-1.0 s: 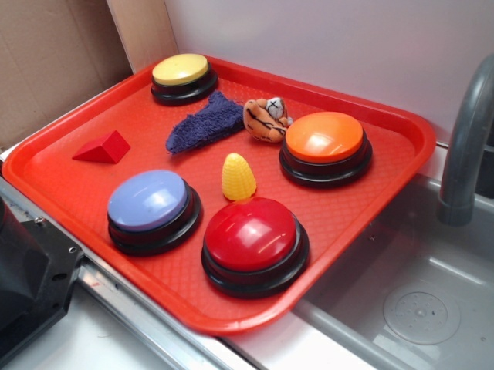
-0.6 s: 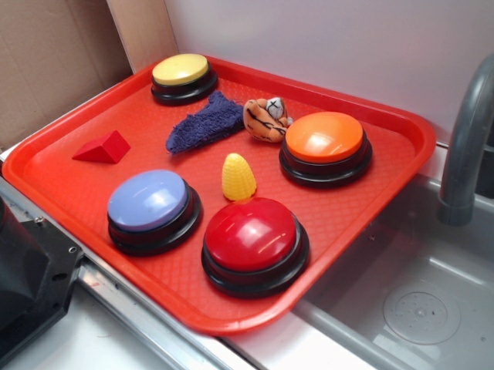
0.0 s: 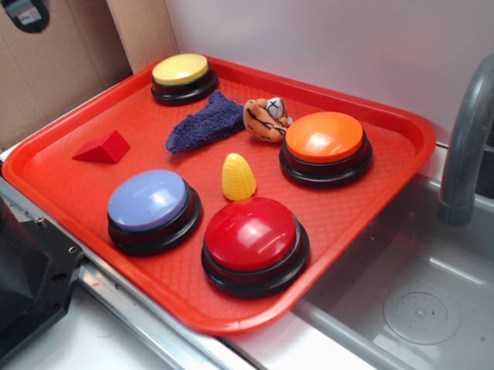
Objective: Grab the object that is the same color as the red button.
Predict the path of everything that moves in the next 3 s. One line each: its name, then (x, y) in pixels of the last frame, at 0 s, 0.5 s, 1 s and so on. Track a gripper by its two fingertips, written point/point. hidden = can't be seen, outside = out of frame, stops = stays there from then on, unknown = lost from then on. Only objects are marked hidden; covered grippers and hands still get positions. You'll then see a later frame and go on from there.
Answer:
red triangular block: (105, 149) (105, 149) (105, 149) (105, 149) (105, 149) (106, 139) (99, 94)
robot's right gripper: outside/(54, 21) (101, 42)/(75, 78) (113, 91)/(80, 125) (112, 120)/(82, 151) (113, 136)/(89, 165) (123, 140)/(107, 168) (103, 89)/(108, 117)

